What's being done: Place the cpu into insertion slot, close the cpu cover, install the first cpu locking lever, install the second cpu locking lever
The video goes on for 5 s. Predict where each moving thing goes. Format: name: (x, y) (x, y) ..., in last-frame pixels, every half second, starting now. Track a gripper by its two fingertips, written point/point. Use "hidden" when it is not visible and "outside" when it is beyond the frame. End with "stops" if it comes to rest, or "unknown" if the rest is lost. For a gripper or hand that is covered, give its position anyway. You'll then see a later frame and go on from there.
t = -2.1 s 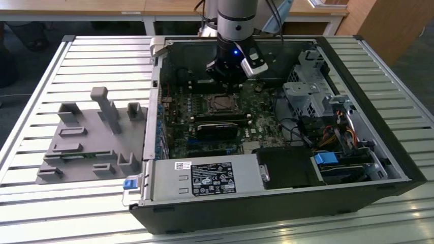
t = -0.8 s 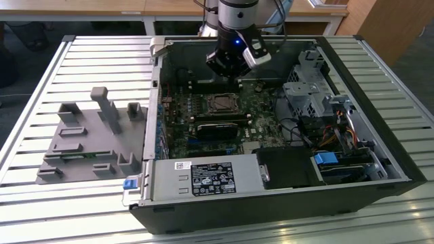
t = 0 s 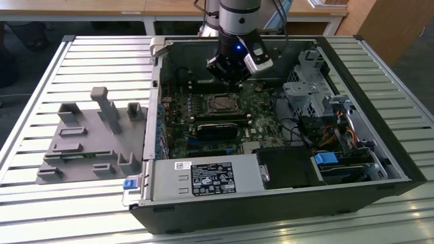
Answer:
gripper: (231, 96)/(230, 96) (231, 99)/(231, 99) (231, 102)/(231, 102) (231, 104)/(231, 104) (231, 106)/(231, 106) (229, 109)/(229, 109) (224, 110)/(224, 110) (221, 112)/(220, 112) (220, 113)/(220, 113) (220, 115)/(219, 115) (217, 116)/(216, 116)

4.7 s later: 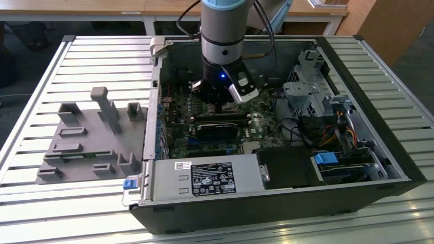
gripper: (218, 116)/(218, 116) (216, 117)/(216, 117) (214, 119)/(214, 119) (213, 119)/(213, 119) (212, 120)/(212, 120) (212, 120)/(211, 120) stops

